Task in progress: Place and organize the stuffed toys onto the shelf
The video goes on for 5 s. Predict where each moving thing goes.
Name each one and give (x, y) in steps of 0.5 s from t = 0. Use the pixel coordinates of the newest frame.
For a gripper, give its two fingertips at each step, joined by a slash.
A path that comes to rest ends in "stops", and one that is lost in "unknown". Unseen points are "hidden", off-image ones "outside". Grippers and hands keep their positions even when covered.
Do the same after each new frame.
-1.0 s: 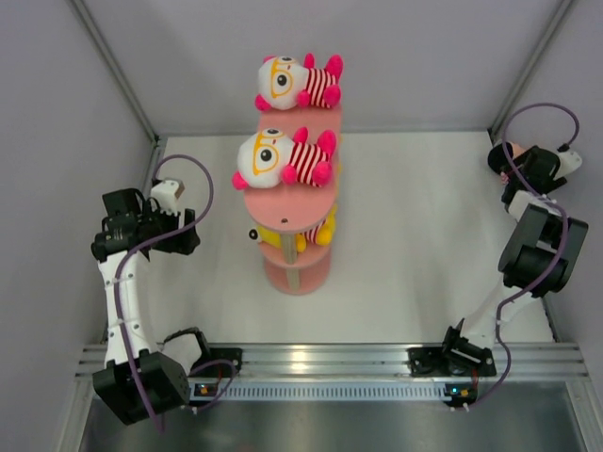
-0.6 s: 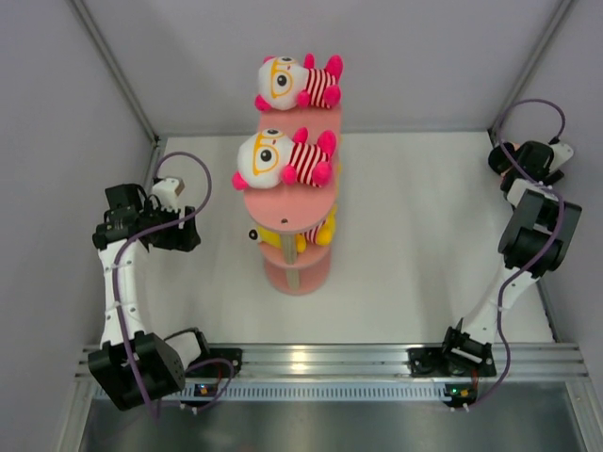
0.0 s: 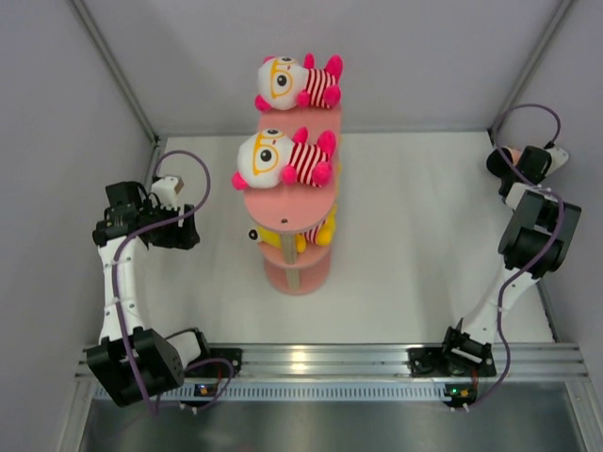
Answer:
black-haired boy doll: (511, 169) (428, 184) (379, 238) (347, 260) (319, 265) (308, 266) (308, 266) (306, 266) (299, 267) stops
robot's right gripper: (515, 181)/(516, 182) (439, 192)/(440, 192) (389, 245)/(390, 245) (359, 265)/(360, 264) (332, 260)/(334, 259) (311, 283)/(331, 271) (336, 266)/(357, 266) (324, 270)/(327, 271) (317, 265)/(318, 265) (315, 261)/(318, 259) (329, 251)/(356, 240)

